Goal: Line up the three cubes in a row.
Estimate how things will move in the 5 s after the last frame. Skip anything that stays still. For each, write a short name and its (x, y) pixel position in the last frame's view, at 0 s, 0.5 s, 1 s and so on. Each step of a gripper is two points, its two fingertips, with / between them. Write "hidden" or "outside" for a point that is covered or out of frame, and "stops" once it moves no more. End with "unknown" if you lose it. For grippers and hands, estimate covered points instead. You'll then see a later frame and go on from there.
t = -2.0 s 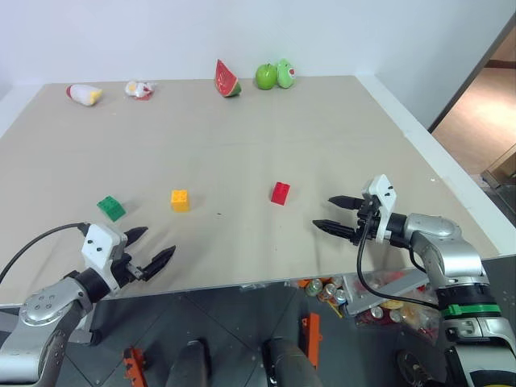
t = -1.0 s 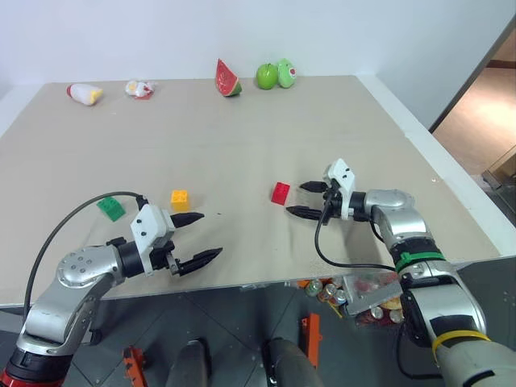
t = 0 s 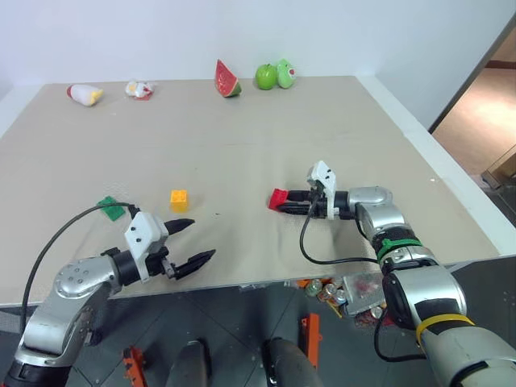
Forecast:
red cube: (278, 199) (289, 227) (285, 232) stops
green cube: (111, 208) (111, 208) (111, 208) (111, 208) (111, 208) (111, 208) (111, 208) (119, 205) (155, 202) (223, 220) (251, 226)
left gripper: (195, 221)/(216, 250) (169, 225)/(193, 249) (161, 222)/(186, 242) (147, 215)/(175, 230) (117, 221)/(149, 231) (90, 226)/(124, 233) (93, 206)/(124, 216) (112, 204)/(131, 210) (148, 200)/(166, 210) (219, 216)/(231, 231) (247, 221)/(257, 235)
right gripper: (282, 194)/(275, 207) (292, 217)/(288, 236) (299, 208)/(297, 235) (307, 187)/(306, 219) (278, 182)/(276, 216) (258, 183)/(259, 219) (260, 182)/(260, 219) (264, 182)/(263, 219) (272, 179)/(270, 216) (313, 186)/(304, 218) (327, 202)/(317, 234)

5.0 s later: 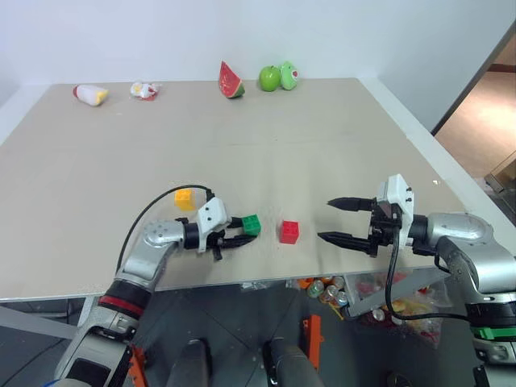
green cube: (251, 226) (252, 235) (246, 232) (241, 231) stops
left gripper: (247, 221)/(257, 235) (248, 230)/(257, 245) (242, 228)/(251, 243) (237, 226)/(246, 242) (227, 223)/(231, 248) (175, 223)/(185, 248) (162, 214)/(179, 229) (169, 204)/(188, 217) (178, 205)/(197, 217) (177, 201)/(197, 210) (177, 196)/(198, 202)
right gripper: (327, 202)/(317, 234) (325, 205)/(315, 236) (325, 204)/(315, 235) (325, 203)/(315, 235) (326, 202)/(315, 234) (310, 186)/(302, 219) (295, 179)/(288, 214) (288, 175)/(282, 210) (281, 175)/(275, 211) (277, 176)/(271, 213) (275, 176)/(270, 213)

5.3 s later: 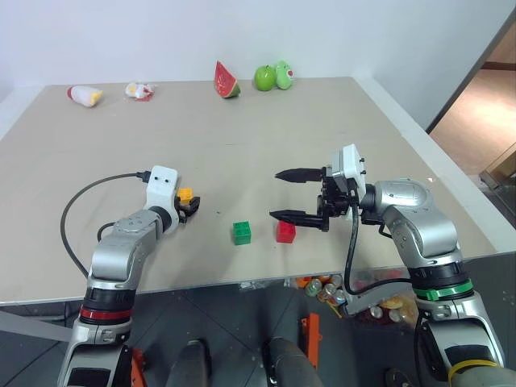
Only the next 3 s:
yellow cube: (185, 198) (186, 194) (175, 209) (188, 234) (195, 238) (198, 238) (199, 238)
left gripper: (177, 193)/(199, 198) (178, 192)/(196, 195) (169, 205)/(186, 216) (184, 225)/(197, 243) (192, 230)/(203, 248) (197, 229)/(205, 248) (198, 228)/(207, 248)
right gripper: (274, 176)/(269, 213) (275, 175)/(269, 212) (286, 182)/(282, 218) (295, 188)/(292, 225) (301, 196)/(298, 232) (306, 204)/(304, 241) (308, 207)/(306, 244)

